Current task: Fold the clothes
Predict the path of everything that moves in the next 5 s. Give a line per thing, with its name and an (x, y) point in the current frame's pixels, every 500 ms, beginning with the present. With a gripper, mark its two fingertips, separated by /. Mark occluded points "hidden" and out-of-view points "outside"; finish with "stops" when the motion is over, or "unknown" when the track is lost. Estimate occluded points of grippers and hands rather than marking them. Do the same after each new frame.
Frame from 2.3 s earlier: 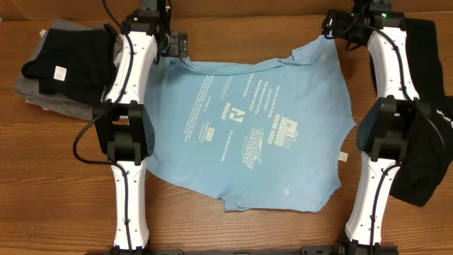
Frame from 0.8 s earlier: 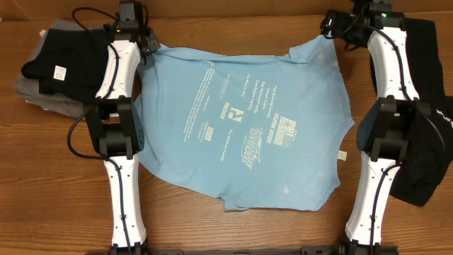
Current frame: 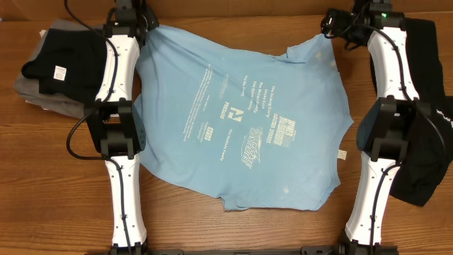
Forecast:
light blue T-shirt: (240, 120) (237, 119) (236, 119) (236, 120) (236, 120) (236, 120) (236, 120) (236, 120) (236, 120) (244, 119) (253, 118)
robot's left gripper: (144, 17)/(144, 16) (136, 13)/(164, 3) (129, 24)/(163, 14) (128, 47)/(165, 39) (108, 53)/(154, 45) (114, 96)/(160, 90) (136, 113)/(174, 107) (140, 107)/(176, 101) (142, 108)/(178, 102) (143, 103)/(178, 97) (144, 96)/(179, 92)
robot's right gripper: (323, 25)/(351, 32) (322, 23)/(350, 31) (319, 29)/(346, 39) (343, 24)/(377, 35) (359, 62)/(401, 71) (338, 124)/(376, 134) (318, 138)/(347, 151) (310, 143)/(331, 153) (304, 133)/(324, 143) (334, 121)/(351, 135) (348, 103)/(366, 119)

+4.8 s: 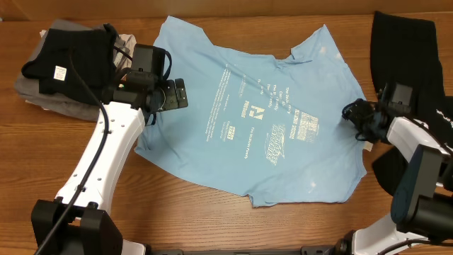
robot's left gripper: (143, 100)/(179, 93) (138, 103)/(176, 102) (120, 124)/(162, 118) (106, 146)/(143, 133) (125, 146)/(148, 141) (145, 143)/(146, 143) (144, 146)/(153, 146) (148, 149)/(148, 149) (143, 124)/(143, 124) (144, 121)/(144, 121) (144, 118)/(144, 118)
robot's right gripper: (346, 111)/(362, 126) (350, 87)/(372, 108) (349, 77)/(381, 97) (327, 90)/(360, 105) (324, 94)/(357, 109) (319, 95)/(350, 111) (318, 98)/(350, 114) (318, 108)/(349, 124) (308, 150)/(342, 164) (309, 179)/(342, 198) (303, 192)/(331, 215)

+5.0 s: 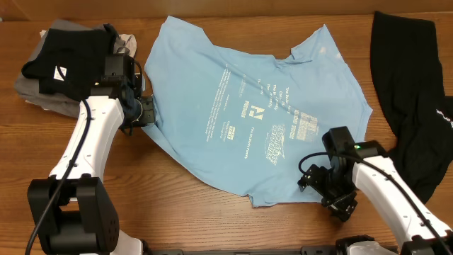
light blue T-shirt: (256, 117) (256, 117) (255, 113) (253, 111) (253, 108) (252, 106) (252, 106) (252, 107) (253, 113) (254, 109) (252, 108)
robot's left gripper: (144, 118)/(144, 118) (144, 118)/(144, 118) (144, 118)/(144, 118) (144, 116)/(144, 116) (144, 116)/(144, 116) (144, 117)/(144, 117) (143, 123)/(143, 123) (132, 122)/(133, 122) (121, 132)/(121, 132) (121, 128)/(122, 128) (130, 109)/(130, 109)
robot's right gripper: (303, 192)/(331, 215) (307, 193)/(319, 204) (316, 168)/(316, 168) (301, 130)/(310, 134) (302, 151)/(314, 156) (295, 159)/(304, 164) (302, 173)/(302, 173) (348, 163)/(348, 163) (361, 176)/(362, 176) (365, 154)/(366, 154) (351, 119)/(351, 120)

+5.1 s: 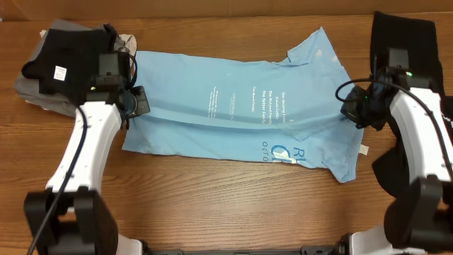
robot's left gripper: (132, 106)/(132, 106) (128, 106)/(147, 101) (118, 81)/(153, 76) (105, 28)/(146, 25) (121, 20)/(157, 18) (138, 42)/(167, 40) (141, 52)/(164, 52) (147, 51)/(158, 50) (151, 60)/(151, 60) (150, 65)/(150, 65) (150, 66)/(150, 66)
robot's right gripper: (348, 117)/(348, 117) (336, 108)/(351, 117) (332, 87)/(355, 97) (335, 47)/(365, 56) (334, 46)/(364, 55) (329, 51)/(358, 60) (329, 53)/(357, 61) (330, 46)/(357, 54) (308, 33)/(333, 37) (300, 43)/(318, 47) (303, 46)/(319, 50)

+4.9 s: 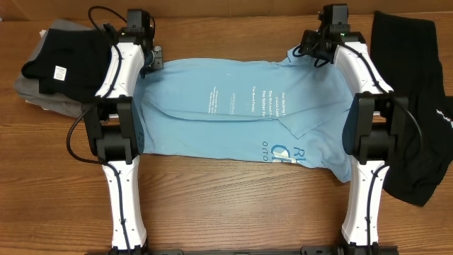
robot's left gripper: (150, 65)/(150, 65) (150, 66)/(150, 66) (150, 66)/(150, 66) (150, 68)/(150, 68) (150, 77)/(150, 77) (149, 78)/(149, 78) (149, 78)/(149, 78) (149, 78)/(149, 78) (149, 78)/(149, 78) (145, 74)/(145, 74) (139, 65)/(139, 65)
robot's right gripper: (303, 45)/(320, 49) (304, 41)/(319, 45) (313, 34)/(328, 39) (330, 43)/(330, 43) (330, 60)/(330, 60) (324, 78)/(324, 78) (322, 73)/(329, 75) (326, 31)/(343, 35) (322, 44)/(338, 48) (334, 46)/(334, 46) (345, 50)/(345, 50)

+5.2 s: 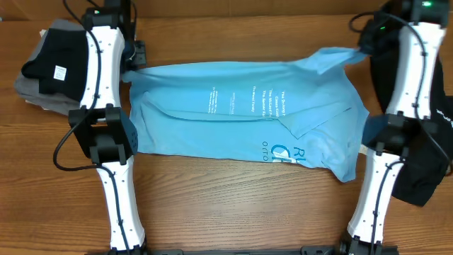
light blue T-shirt: (253, 112) (253, 117) (252, 124) (252, 129) stops
robot's left gripper: (133, 69)/(133, 69) (130, 79)/(130, 79) (130, 88)/(130, 88) (130, 91)/(130, 91) (134, 111)/(134, 111) (118, 116)/(150, 116) (89, 73)/(131, 71) (75, 74)/(124, 72) (97, 105)/(139, 102) (118, 119)/(153, 117) (121, 124)/(153, 122)
robot's right gripper: (362, 50)/(362, 50) (378, 47)/(378, 47) (373, 81)/(373, 81) (361, 111)/(361, 111) (355, 120)/(355, 120) (348, 120)/(362, 127) (364, 79)/(382, 87) (367, 78)/(394, 86) (349, 96)/(380, 104) (338, 98)/(368, 107) (337, 97)/(369, 106)

